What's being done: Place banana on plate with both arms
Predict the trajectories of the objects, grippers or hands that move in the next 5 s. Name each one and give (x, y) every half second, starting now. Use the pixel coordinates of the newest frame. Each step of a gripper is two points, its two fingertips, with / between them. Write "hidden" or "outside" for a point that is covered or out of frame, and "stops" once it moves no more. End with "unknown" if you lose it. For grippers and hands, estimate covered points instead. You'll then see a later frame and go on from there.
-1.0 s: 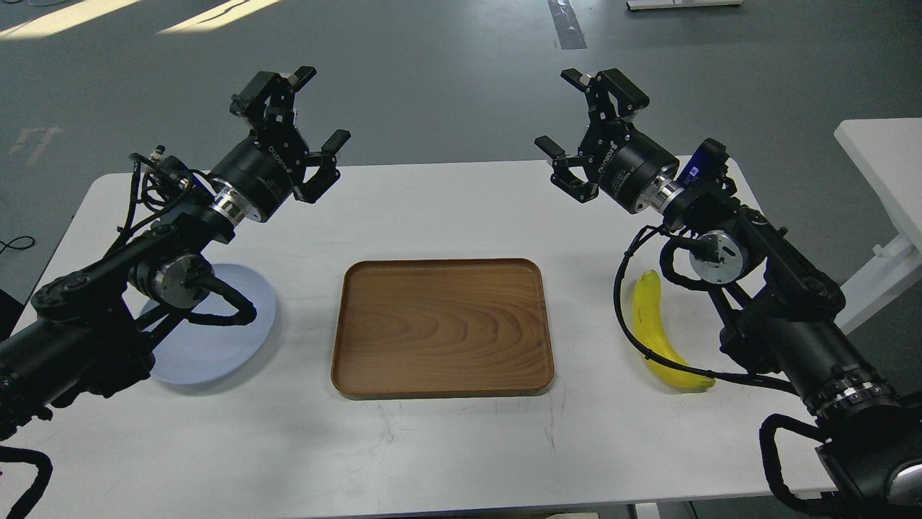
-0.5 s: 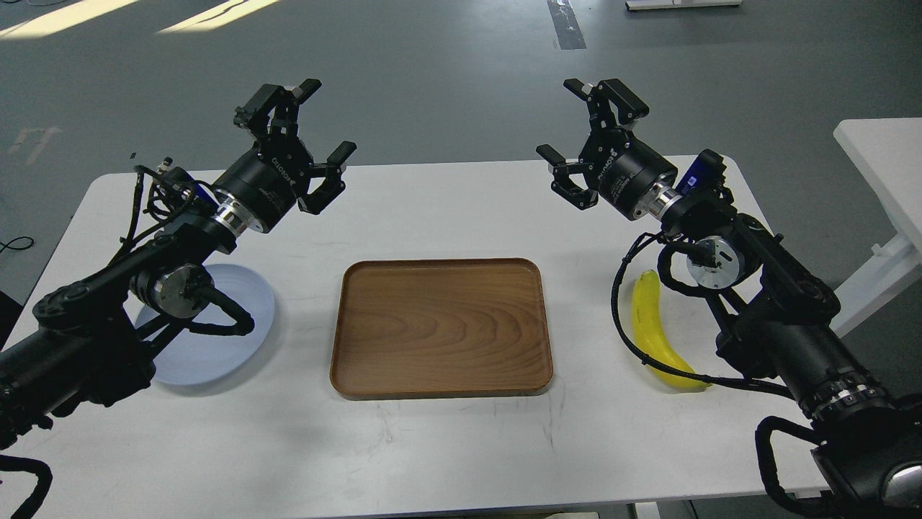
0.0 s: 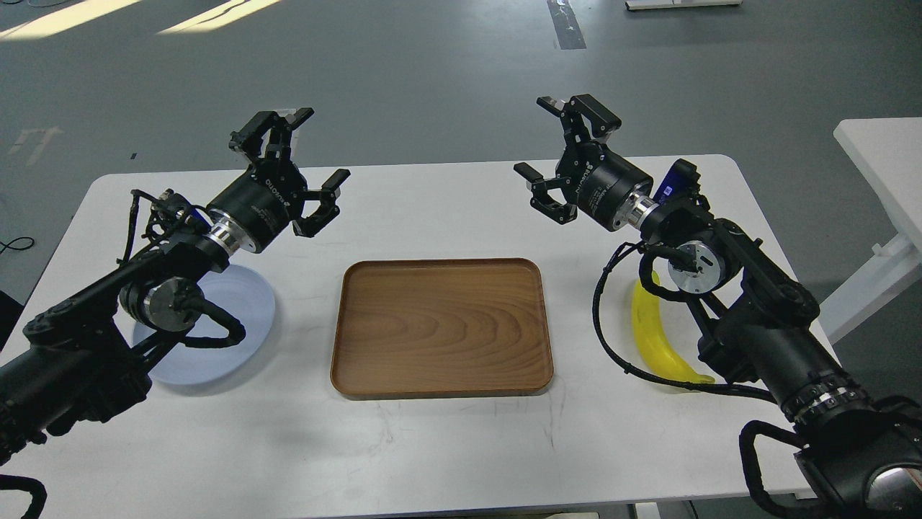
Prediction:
light blue plate: (205, 324) (205, 324) (205, 324) (205, 324) (205, 324) (205, 324) (205, 324) (203, 325) (197, 328) (218, 318) (374, 263)
robot's left gripper: (302, 105)/(340, 161) (283, 122)/(323, 176) (272, 123)/(314, 178) (283, 129)/(321, 184) (285, 213)/(246, 217) (147, 267)/(93, 269) (159, 308)/(107, 311) (158, 308)/(120, 312) (139, 332)/(139, 332) (152, 302)/(152, 302) (326, 217)/(326, 217)
robot's right gripper: (541, 101)/(517, 162) (537, 108)/(513, 170) (529, 108)/(504, 170) (527, 118)/(503, 179) (534, 123)/(509, 183) (534, 127)/(508, 187) (533, 129)/(508, 189) (533, 136)/(508, 195) stops

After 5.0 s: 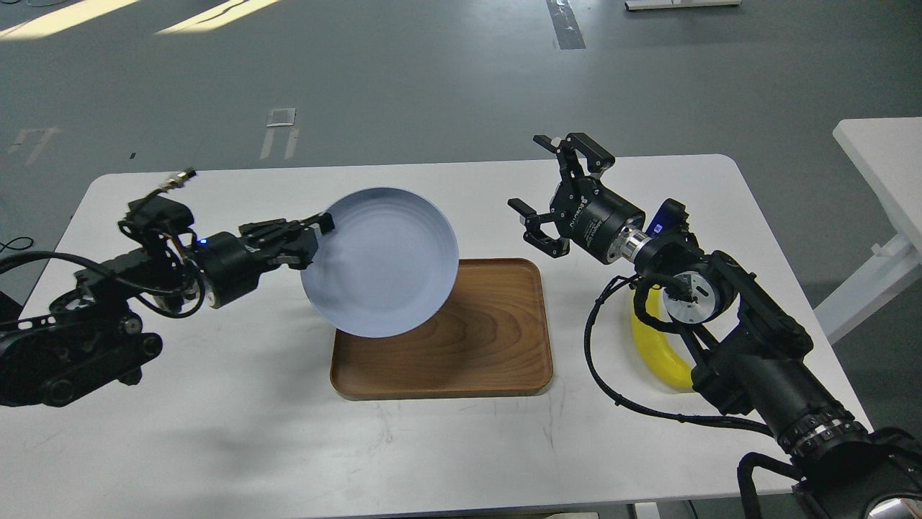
light blue plate: (379, 261) (488, 308) (478, 326) (469, 323) (461, 320) stops
yellow banana: (660, 337) (660, 337) (660, 337) (660, 337) (660, 337) (660, 337) (660, 337) (657, 335) (581, 278) (474, 286) (466, 304)
robot's left gripper: (332, 218)/(332, 218) (451, 259)/(451, 259) (443, 277)/(443, 277) (435, 278)/(398, 259) (406, 124)/(372, 144) (298, 35)/(318, 103) (279, 67)/(301, 131) (280, 77)/(300, 141) (280, 87)/(299, 149) (267, 84)/(287, 147) (256, 82)/(278, 145)
robot's right gripper: (537, 139)/(511, 198) (556, 133)/(530, 192) (569, 135)/(542, 193) (566, 136)/(539, 194) (580, 157)/(571, 214) (674, 259)/(727, 251) (619, 327)/(665, 312) (646, 337)/(649, 336) (591, 294)/(591, 294) (464, 300)/(464, 300) (441, 321)/(480, 290)

